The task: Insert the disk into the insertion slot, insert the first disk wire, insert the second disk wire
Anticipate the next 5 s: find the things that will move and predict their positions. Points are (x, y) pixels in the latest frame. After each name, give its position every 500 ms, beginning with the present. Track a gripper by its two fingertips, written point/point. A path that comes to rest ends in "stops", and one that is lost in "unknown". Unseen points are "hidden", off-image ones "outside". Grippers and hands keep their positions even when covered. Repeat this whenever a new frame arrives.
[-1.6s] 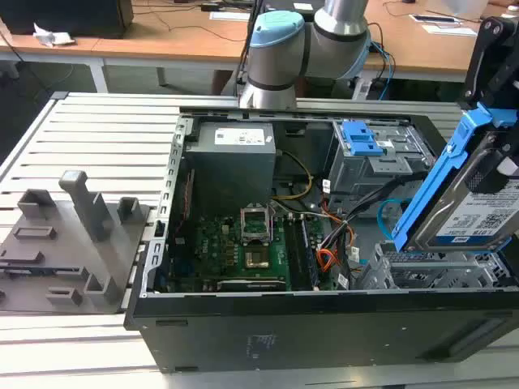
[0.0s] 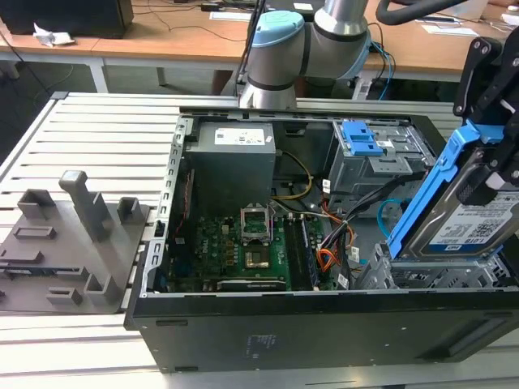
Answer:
hard disk in blue caddy: (474, 196) (472, 197) (469, 199) (467, 193) (466, 188) (470, 187) (471, 188) (470, 191) (468, 194) (467, 195) (465, 199)
gripper: (455, 174)/(471, 197) (452, 179)/(467, 201) (451, 178)/(466, 200) (447, 171)/(461, 192) (444, 165)/(458, 185) (449, 166)/(463, 186) (451, 167)/(465, 187) (449, 171)/(463, 191) (448, 172)/(461, 193) (446, 175)/(460, 195) (445, 177)/(458, 197)

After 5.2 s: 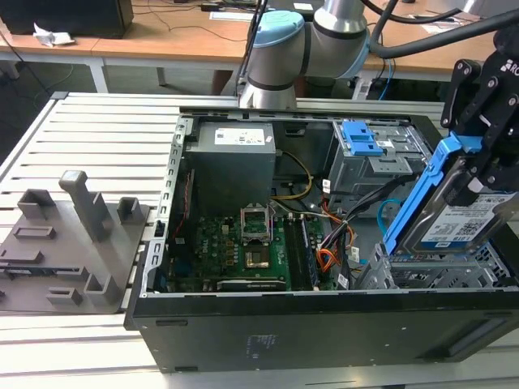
hard disk in blue caddy: (465, 200) (465, 203) (464, 206) (461, 209) (459, 212) (457, 216) (455, 219) (453, 223) (450, 226) (449, 227) (435, 246)
gripper: (444, 178)/(457, 198) (442, 182)/(454, 202) (443, 184)/(456, 203) (441, 188)/(453, 208) (439, 191)/(451, 211) (437, 194)/(449, 214) (434, 197)/(446, 217) (432, 201)/(443, 221) (430, 205)/(441, 224) stops

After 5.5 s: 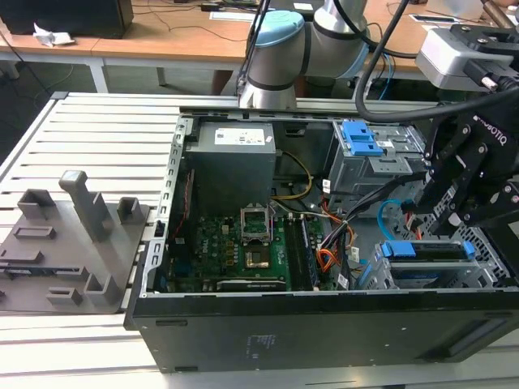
gripper: (427, 203)/(442, 228) (431, 211)/(436, 221) (434, 216)/(434, 216) (434, 216)/(434, 216) (436, 215)/(436, 216) (436, 217)/(436, 218) (431, 224)/(432, 224) (428, 229)/(428, 229) (425, 233)/(425, 233) stops

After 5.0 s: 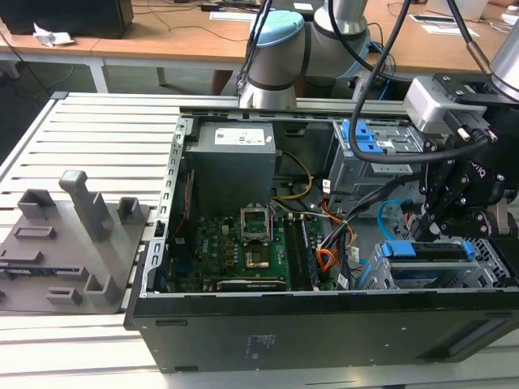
gripper: (424, 234)/(424, 234) (423, 231)/(426, 237) (419, 222)/(431, 246) (418, 220)/(433, 248) (425, 215)/(440, 243) (432, 205)/(448, 233) (438, 197)/(455, 225) (441, 193)/(458, 220) (442, 192)/(460, 220) (449, 192)/(467, 220) (458, 190)/(477, 218)

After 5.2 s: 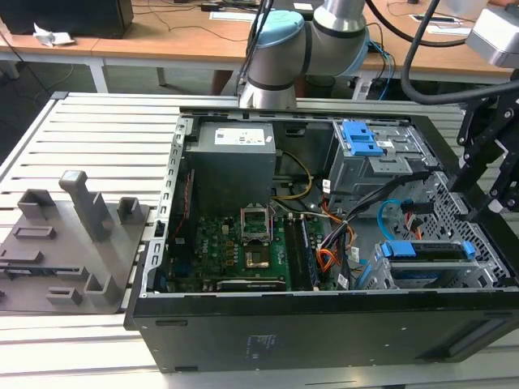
gripper: (459, 188)/(478, 215) (455, 180)/(472, 206) (451, 174)/(468, 199) (448, 169)/(464, 193) (441, 158)/(457, 181) (438, 153)/(453, 174) (436, 155)/(450, 177) (434, 161)/(448, 182) (433, 166)/(447, 188) (432, 169)/(446, 191) (431, 171)/(445, 193)

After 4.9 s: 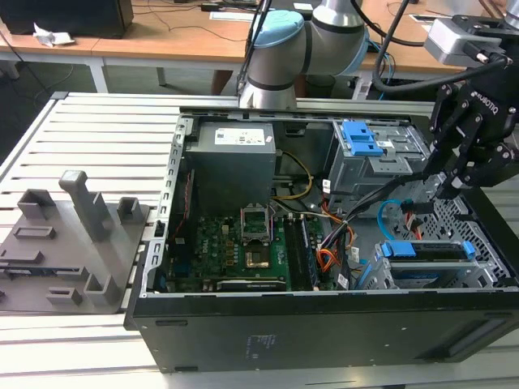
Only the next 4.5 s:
gripper: (431, 171)/(445, 193) (430, 174)/(443, 196) (429, 175)/(442, 197) (427, 178)/(441, 200) (426, 180)/(439, 202) (424, 183)/(437, 205) (423, 186)/(435, 208) (418, 192)/(430, 214) (418, 193)/(430, 215) (422, 201)/(426, 208)

